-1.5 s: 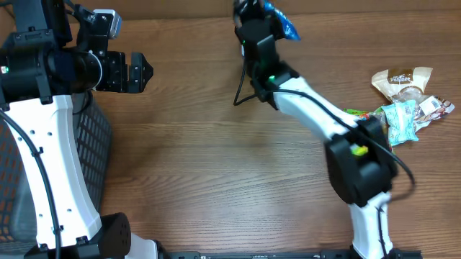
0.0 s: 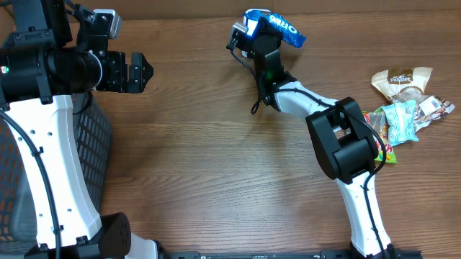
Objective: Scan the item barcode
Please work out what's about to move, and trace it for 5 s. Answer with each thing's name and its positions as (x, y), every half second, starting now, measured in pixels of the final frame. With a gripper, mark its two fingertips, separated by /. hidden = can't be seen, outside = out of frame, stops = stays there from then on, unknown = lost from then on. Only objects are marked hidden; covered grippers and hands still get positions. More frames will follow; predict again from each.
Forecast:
blue Oreo pack: (275, 28) hidden (361, 95) (388, 118) (393, 136) (398, 154) stops
robot's left gripper: (108, 68)/(151, 71) (108, 68)/(151, 71) (108, 68)/(151, 71) (108, 68)/(151, 71) (109, 68)/(151, 71) (109, 68)/(151, 71) (109, 68)/(151, 71) (108, 68)/(151, 71) (109, 68)/(151, 71) (109, 69)/(151, 71) (105, 48)/(150, 56)
robot's right gripper: (263, 22)/(263, 22) (258, 40)/(258, 40) (304, 73)/(304, 73) (400, 109)/(402, 110) (382, 76)/(410, 89) (387, 135)/(433, 140) (399, 105)/(451, 109) (344, 138)/(382, 134) (338, 147)/(375, 144) stops

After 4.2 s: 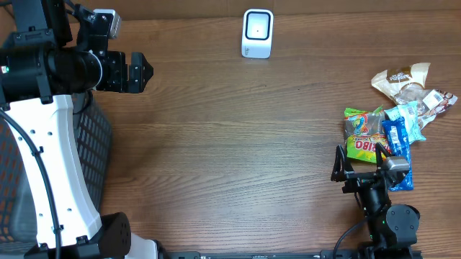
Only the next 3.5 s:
robot's left gripper: (109, 68)/(151, 71) (109, 69)/(151, 72) (117, 73)/(163, 87) (143, 135)/(183, 149) (141, 147)/(180, 157) stops

